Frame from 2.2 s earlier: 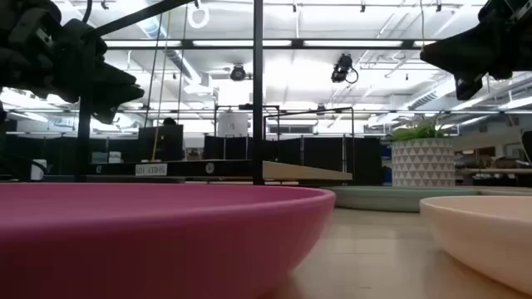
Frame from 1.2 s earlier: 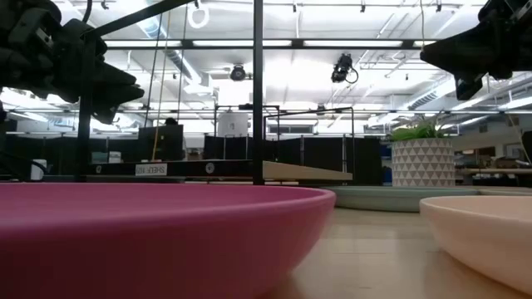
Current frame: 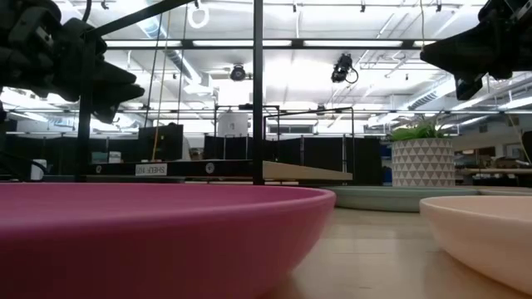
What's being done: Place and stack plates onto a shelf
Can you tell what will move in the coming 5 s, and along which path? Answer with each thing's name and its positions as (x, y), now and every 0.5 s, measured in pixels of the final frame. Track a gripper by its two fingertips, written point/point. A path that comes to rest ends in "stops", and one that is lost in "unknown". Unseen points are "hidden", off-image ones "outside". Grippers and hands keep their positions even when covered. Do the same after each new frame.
pale green plate: (397, 199) (397, 199) (397, 199) (397, 199) (397, 199) (396, 193) (395, 186) (419, 162) (400, 132) (349, 134) (317, 156)
robot's left gripper: (143, 91)/(135, 80) (150, 56)/(142, 42) stops
robot's right gripper: (423, 50)/(420, 55) (423, 9)/(421, 15) (403, 34)/(400, 38) (398, 104)/(390, 105) (412, 173)/(395, 169) (403, 213)/(391, 206) (418, 209)/(416, 209) (452, 143)/(450, 144) (438, 120)/(437, 120) (331, 142)/(330, 142) (310, 164)/(310, 163)

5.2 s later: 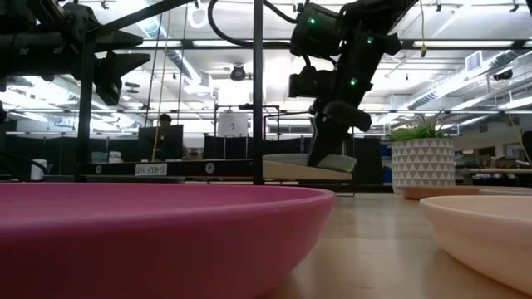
orange plate: (453, 194) (453, 194) (453, 194) (453, 194) (453, 194) (430, 166) (384, 140) (318, 129) (302, 141) (303, 159) (303, 159)
robot's right gripper: (310, 164)/(310, 164) (306, 161)/(304, 158) (361, 160)/(357, 154) (420, 171)/(419, 164) (464, 199)/(466, 194) (453, 179)/(453, 179) (391, 117)/(390, 117) (320, 124)/(319, 124) (306, 135)/(305, 135) (313, 139)/(311, 139) (339, 139)/(339, 134)

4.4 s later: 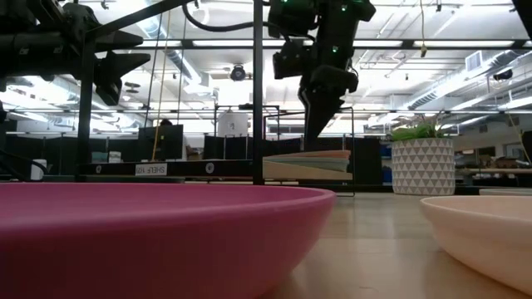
beige plate: (520, 198) (520, 198) (520, 198) (519, 197) (513, 193) (506, 189) (502, 187) (504, 193) (505, 199) stops
robot's right gripper: (311, 141)/(309, 140) (336, 138)/(336, 133) (349, 150)/(350, 146) (363, 145)/(363, 141) (475, 174)/(465, 173) (500, 200)/(485, 198) (489, 195)/(485, 194) (505, 164)/(495, 164) outside outside outside

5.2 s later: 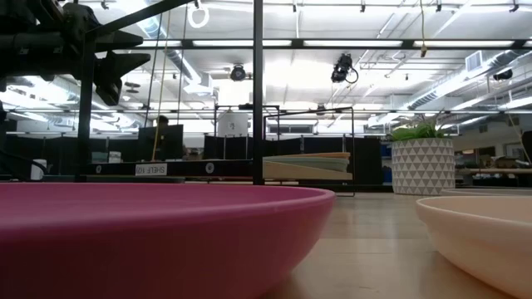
beige plate: (505, 199) (471, 172) (362, 106) (304, 131) (303, 149) (302, 153) stops
robot's left gripper: (150, 57)/(143, 42) (150, 57)/(143, 42) (150, 57)/(143, 42) (150, 57)/(143, 42) (150, 57)/(143, 42) (150, 57)/(143, 42) (150, 57)/(143, 42) (150, 56)/(143, 41) (150, 54)/(143, 39) (147, 106)/(149, 97) (104, 120)/(104, 111)
robot's right gripper: outside outside (403, 103)/(402, 103) (317, 127)/(317, 127) (324, 149)/(321, 149) (304, 126)/(300, 125) (299, 153)/(297, 149) (288, 102)/(288, 101) (317, 95)/(315, 98) (343, 94)/(340, 97) (347, 94)/(345, 95)

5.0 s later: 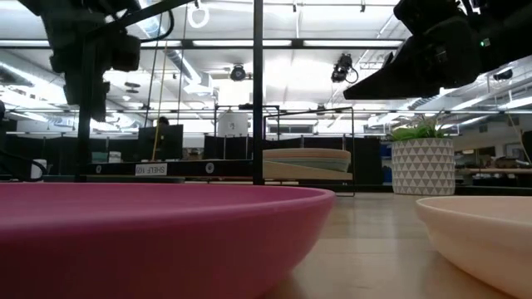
dark teal plate: (114, 184) (114, 184) (114, 184) (114, 184) (114, 184) (113, 181) (114, 165) (159, 123) (219, 131) (222, 141) (219, 142)
robot's left gripper: (104, 120)/(104, 111) (66, 133)/(61, 125) (102, 134)/(101, 132) (149, 154)/(148, 154) (174, 171)/(167, 172) (171, 180)/(167, 181) (165, 160)/(165, 160) (198, 114)/(198, 114) (221, 118)/(221, 117) (209, 138)/(210, 137) (198, 123)/(200, 123)

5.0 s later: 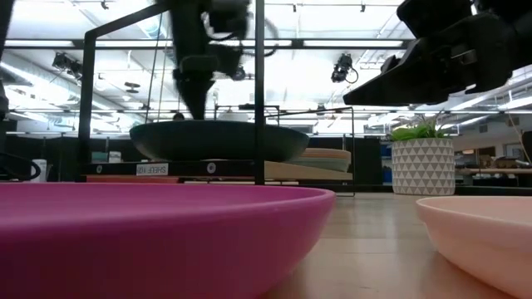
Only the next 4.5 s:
red plate: (131, 182) (131, 182) (131, 182) (132, 180) (170, 113) (197, 79) (219, 55) (239, 39) (238, 44) (216, 57)
robot's left gripper: (198, 123)/(200, 123) (150, 161)/(156, 164) (154, 174)/(163, 178) (151, 183)/(152, 183) (176, 86)/(176, 86) (142, 49)/(140, 49) (160, 40)/(159, 40) (179, 25)/(177, 25) (198, 13)/(197, 12) (207, 23)/(207, 22)
robot's right gripper: (350, 99)/(345, 100) (348, 94)/(343, 95) (345, 96)/(341, 97) (345, 96)/(341, 97) (344, 98)/(340, 97) (338, 89)/(336, 88) (336, 90)/(334, 91) (332, 102)/(330, 98) (335, 96)/(336, 91) (340, 95)/(343, 88)

